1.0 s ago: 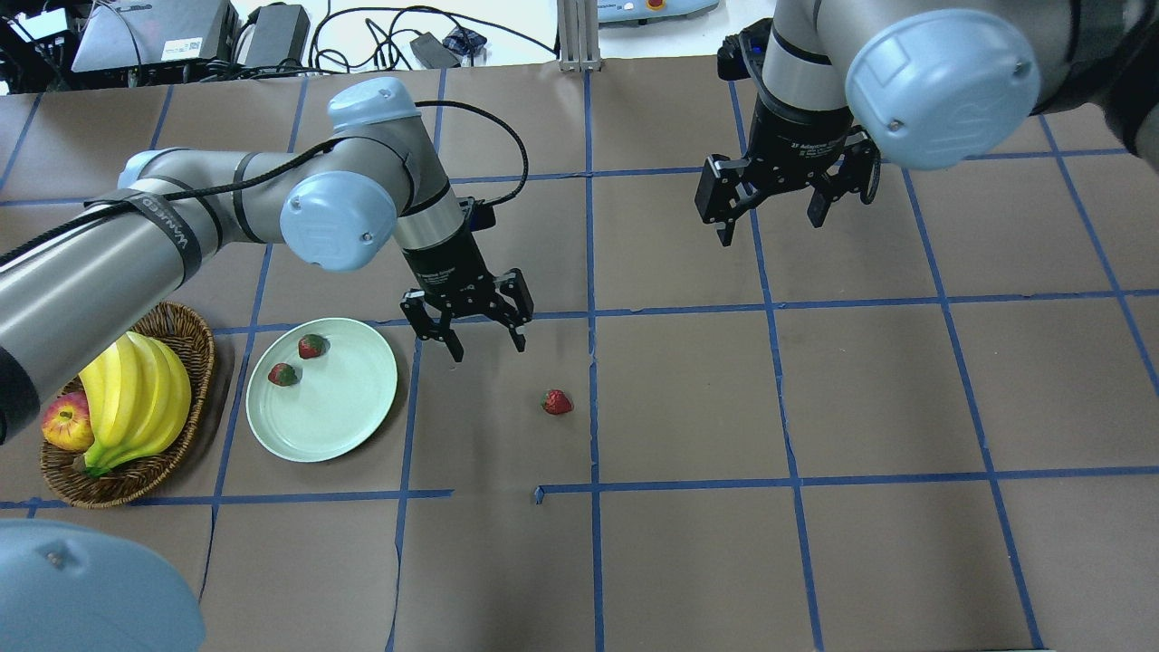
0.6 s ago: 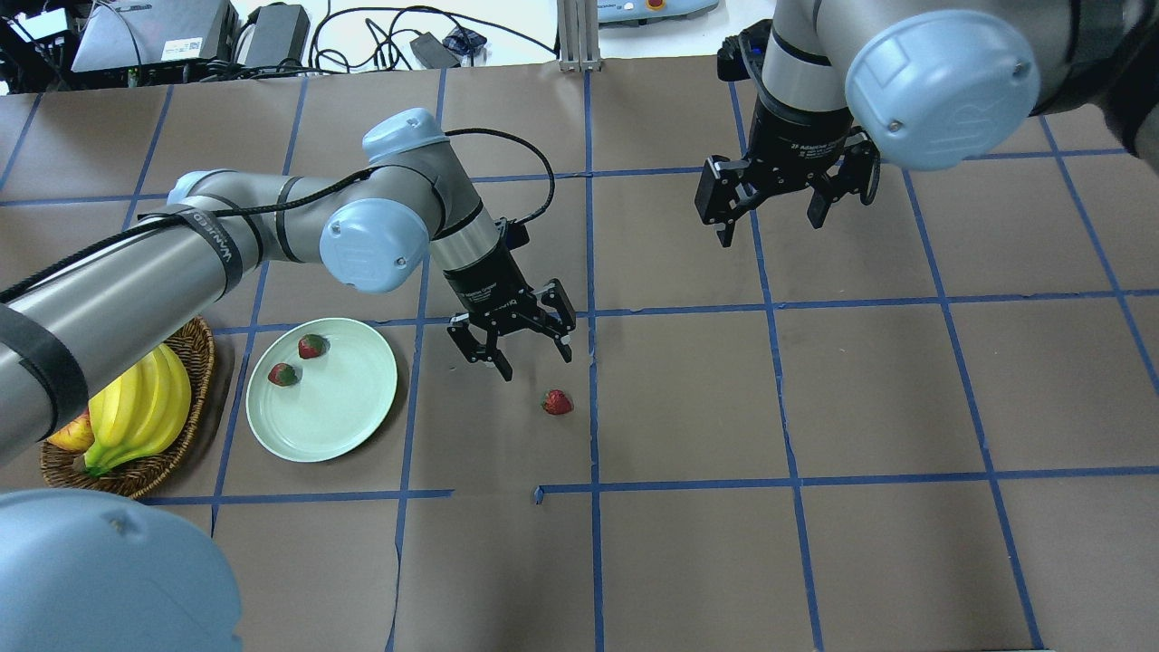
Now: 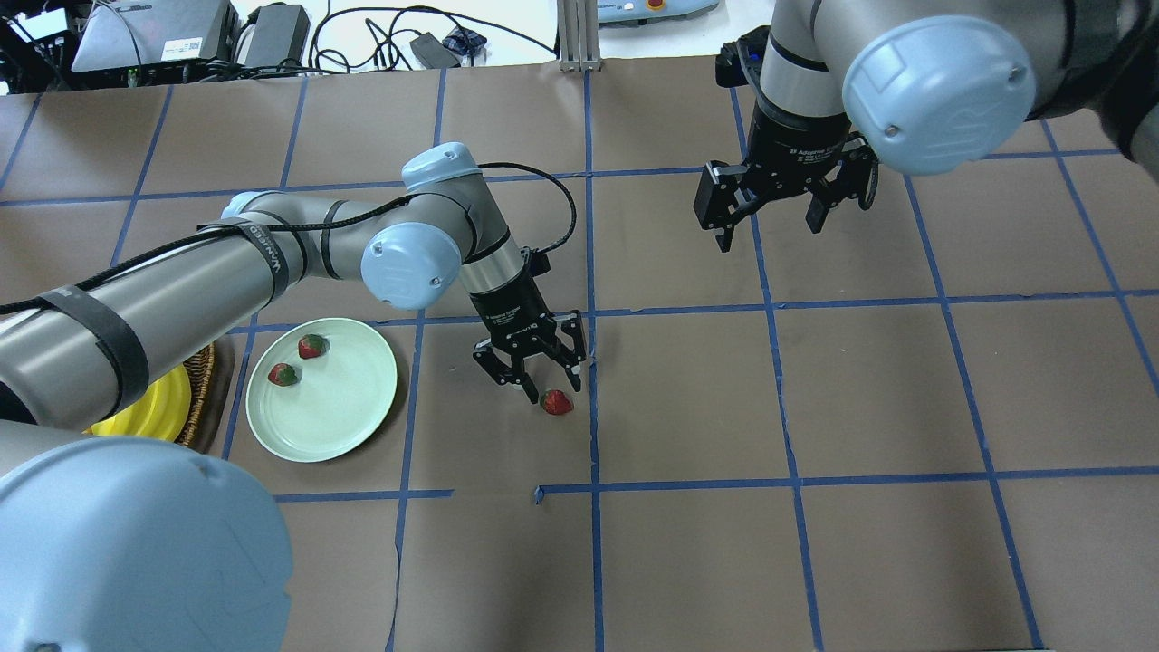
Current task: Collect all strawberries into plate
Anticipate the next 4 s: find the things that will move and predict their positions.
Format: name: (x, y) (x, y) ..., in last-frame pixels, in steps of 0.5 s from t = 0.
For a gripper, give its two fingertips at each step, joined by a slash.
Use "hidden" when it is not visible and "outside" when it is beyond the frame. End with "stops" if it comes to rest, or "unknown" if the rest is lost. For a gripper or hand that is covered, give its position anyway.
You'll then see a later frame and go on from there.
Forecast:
red strawberry: (556, 402) (543, 400) (493, 363) (411, 350) (327, 394) (332, 423) (344, 392) (353, 391) (353, 391)
robot's left gripper: (535, 398)/(576, 386) (533, 398)/(553, 393) (479, 358)/(500, 356) (356, 346)/(377, 348) (304, 366)/(326, 370) (281, 317)/(346, 324) (285, 228)/(360, 227) (312, 222)/(394, 217) (307, 243)/(395, 239)

